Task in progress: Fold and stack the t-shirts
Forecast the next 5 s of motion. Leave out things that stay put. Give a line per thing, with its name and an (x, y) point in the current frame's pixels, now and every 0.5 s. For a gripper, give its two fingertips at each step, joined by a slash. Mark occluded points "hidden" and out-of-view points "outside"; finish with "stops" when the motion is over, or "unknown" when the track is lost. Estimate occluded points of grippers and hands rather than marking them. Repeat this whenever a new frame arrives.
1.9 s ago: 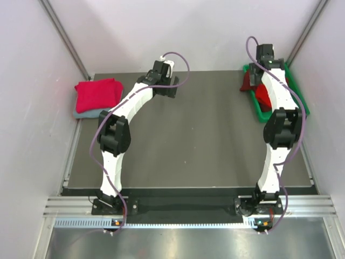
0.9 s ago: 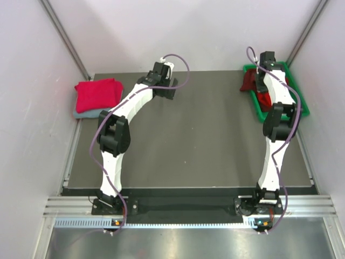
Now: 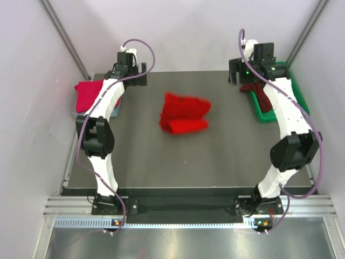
bright red t-shirt: (184, 113) (184, 122) (184, 131) (184, 131) (184, 131) (185, 123) (188, 110) (190, 93) (189, 82) (193, 65) (196, 89)
robot's left gripper: (126, 82)/(143, 82) (128, 102)/(144, 101) (124, 101)/(141, 100) (122, 102)/(139, 101) (123, 102)/(139, 101) (123, 102)/(139, 101) (122, 102)/(139, 101) (126, 98)/(142, 97) stops
robot's right gripper: (229, 80)/(246, 77) (189, 92)/(200, 87) (177, 111)/(185, 106) (176, 114)/(185, 110) (179, 114)/(185, 112) (183, 118)/(184, 118) (182, 90)/(182, 90) (187, 57)/(187, 57) (190, 32)/(191, 32) (202, 10)/(202, 10) (206, 27)/(206, 27)

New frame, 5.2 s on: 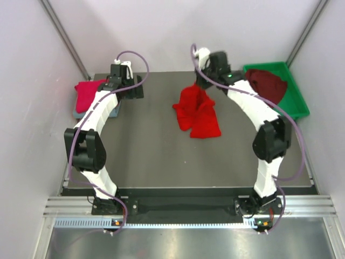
bright red t-shirt: (198, 112) (200, 113) (205, 108) (205, 108) (205, 108) (206, 102) (205, 89) (204, 84) stops
robot's left gripper: (126, 96)/(142, 95) (125, 97)/(141, 96) (132, 98)/(147, 97) (134, 100)/(149, 100) (134, 101)/(149, 101) (152, 113)/(165, 115) (167, 108)/(178, 112) (180, 105)/(187, 109) (174, 105)/(174, 105) (169, 103)/(177, 104) (173, 115)/(179, 113)
robot's right gripper: (197, 82)/(197, 82) (224, 75)/(224, 75) (213, 84)/(224, 80) (208, 107)/(218, 102) (211, 100)/(217, 97) (206, 73)/(206, 73) (210, 49)/(210, 49) (210, 48)/(211, 47) (212, 47)/(212, 47) stops

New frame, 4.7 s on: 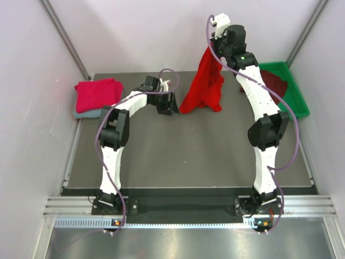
bright red t-shirt: (204, 84) (204, 84) (204, 84) (205, 90) (207, 98) (204, 107) (198, 118) (192, 119) stops
robot's left gripper: (172, 114)/(180, 113) (175, 113)/(181, 111) (180, 112)/(180, 111) (172, 103)/(172, 103) (158, 87)/(158, 87) (139, 86)/(139, 86) (149, 97)/(149, 97) (145, 96)/(150, 96) (149, 108)/(154, 106) (149, 121)/(154, 119) (152, 121)/(156, 119)
robot's right gripper: (213, 46)/(213, 46) (214, 46)/(214, 46) (214, 47)/(214, 47) (218, 50)/(218, 50) (241, 51)/(241, 51) (265, 74)/(265, 74) (222, 72)/(222, 72) (208, 82)/(208, 82) (206, 82)/(206, 81) (205, 81)/(205, 81) (205, 79)/(205, 79)

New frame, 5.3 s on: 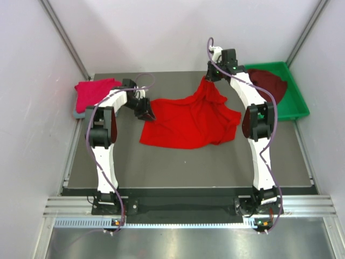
robot's left gripper: (153, 120)/(156, 119) (153, 121)/(155, 120) (155, 122)/(157, 122) (156, 122)/(156, 122) (156, 104)/(156, 104) (148, 105)/(155, 104) (146, 116)/(154, 114) (148, 124)/(156, 121) (152, 125)/(158, 123) (154, 124)/(159, 122) (156, 123)/(159, 122)

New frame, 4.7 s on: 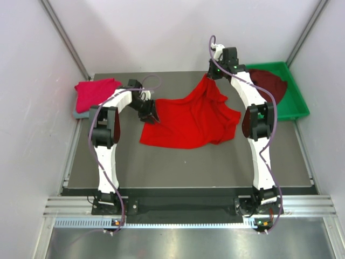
robot's left gripper: (155, 123)/(160, 122) (157, 123)/(158, 123) (154, 114)/(154, 114) (151, 100)/(151, 100) (151, 99)/(151, 99) (153, 99)/(153, 99) (153, 101)/(153, 101) (154, 104)/(154, 104) stops
robot's right gripper: (208, 76)/(208, 76) (208, 76)/(208, 76) (209, 78)/(209, 78) (213, 80)/(219, 78) (206, 91)/(211, 87) (201, 111)/(204, 108) (207, 103)/(212, 98) (218, 91)/(225, 86) (221, 86)/(229, 81) (229, 82)/(237, 78) (224, 91)/(230, 90)

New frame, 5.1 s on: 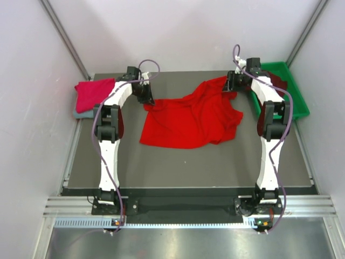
bright red t-shirt: (194, 115) (194, 115) (194, 115) (194, 115) (194, 115) (194, 115) (194, 115) (194, 113) (197, 101) (204, 90) (201, 107)
robot's left gripper: (155, 105)/(155, 105) (157, 105)/(157, 105) (157, 105)/(157, 105) (158, 106)/(158, 106) (159, 105)/(159, 105) (159, 105)/(159, 105) (159, 105)/(159, 105) (151, 95)/(151, 95) (139, 73)/(139, 73) (116, 45)/(116, 45) (101, 60)/(101, 60)
robot's right gripper: (223, 91)/(229, 91) (227, 91)/(233, 91) (227, 92)/(233, 93) (228, 86)/(233, 86) (227, 89)/(231, 89) (225, 91)/(229, 91) (227, 92)/(227, 92) (232, 75)/(233, 75) (252, 39)/(253, 39) (286, 41)/(286, 41) (302, 49)/(302, 49)

